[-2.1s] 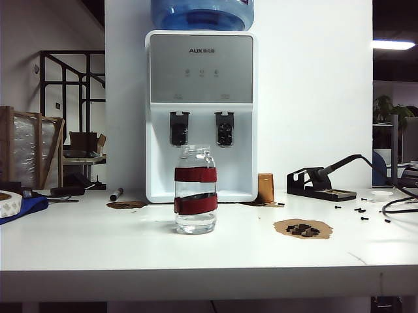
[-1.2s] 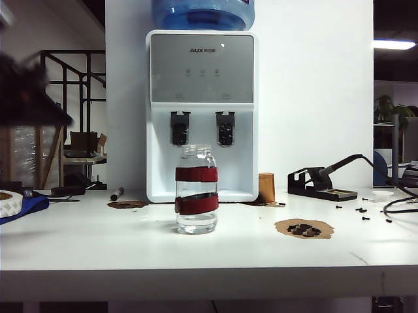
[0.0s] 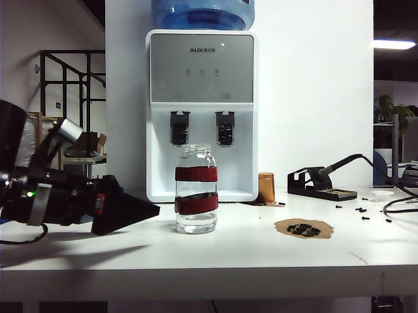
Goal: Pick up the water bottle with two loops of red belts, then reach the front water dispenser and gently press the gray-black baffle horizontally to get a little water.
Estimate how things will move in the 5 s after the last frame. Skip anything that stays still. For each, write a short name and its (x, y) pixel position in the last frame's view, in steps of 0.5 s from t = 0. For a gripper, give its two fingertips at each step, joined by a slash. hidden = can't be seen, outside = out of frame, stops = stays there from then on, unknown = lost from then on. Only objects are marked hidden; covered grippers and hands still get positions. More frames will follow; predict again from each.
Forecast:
clear bottle with red bands: (196, 190) (198, 189) (199, 189) (199, 188) (203, 189) (203, 188) (196, 177) (193, 152) (178, 157) (175, 146) (176, 150)
robot's left gripper: (138, 211)/(161, 213) (183, 191)/(210, 194) (183, 205)/(212, 208) (190, 209)/(220, 212) (202, 210)/(233, 214) (203, 211)/(225, 214) (191, 198)/(214, 200) (186, 173)/(209, 174) (168, 177)/(190, 178) (167, 166)/(189, 166) (167, 172)/(189, 172)
robot's right gripper: outside outside/(304, 8) outside/(298, 23) outside/(293, 22) outside/(288, 23) (279, 6)/(301, 40) (284, 18)/(308, 47) (293, 34)/(321, 51) (292, 29)/(323, 39) (294, 24)/(329, 30) (294, 21)/(329, 27)

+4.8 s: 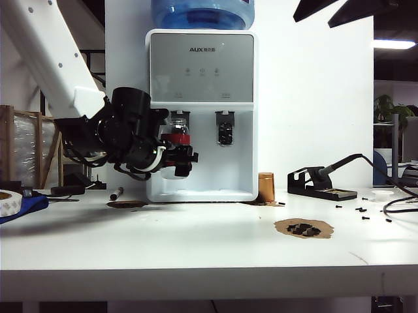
clear bottle with red bands: (176, 149) (176, 151) (176, 151) (177, 151) (177, 151) (172, 152) (163, 156) (159, 159) (159, 176) (159, 190) (158, 191)
robot's left gripper: (167, 169)/(189, 168) (167, 171)/(189, 171) (167, 171)/(189, 170) (169, 171)/(191, 170) (170, 169)/(192, 168) (164, 174)/(187, 173) (158, 180)/(181, 179) (157, 187)/(180, 185) (157, 201)/(179, 201) (158, 216)/(179, 220) (158, 217)/(179, 222)
robot's right gripper: (294, 22)/(329, 27) (294, 21)/(329, 27) (292, 20)/(326, 27) (292, 20)/(326, 27) (288, 16)/(322, 26) (289, 19)/(322, 29) outside/(310, 16) outside/(300, 17) outside/(296, 15) outside/(297, 18) outside/(298, 18)

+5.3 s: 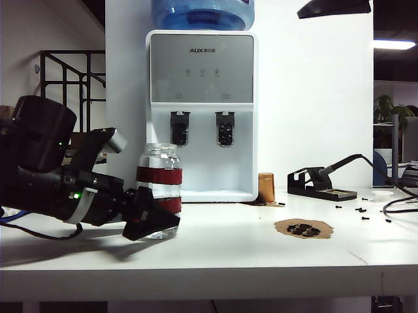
clear bottle with red bands: (159, 192) (159, 192) (152, 191) stops
robot's left gripper: (158, 219)/(179, 224) (158, 220)/(179, 226) (151, 231)/(178, 239) (147, 230)/(176, 239) (139, 236)/(164, 243) (116, 237)/(138, 249) (78, 207)/(78, 207) (20, 117)/(20, 117) outside outside outside
robot's right gripper: outside/(298, 18) outside/(298, 18) outside/(297, 18) outside/(297, 18) outside/(297, 18) outside/(297, 18) outside/(300, 4) outside outside outside outside

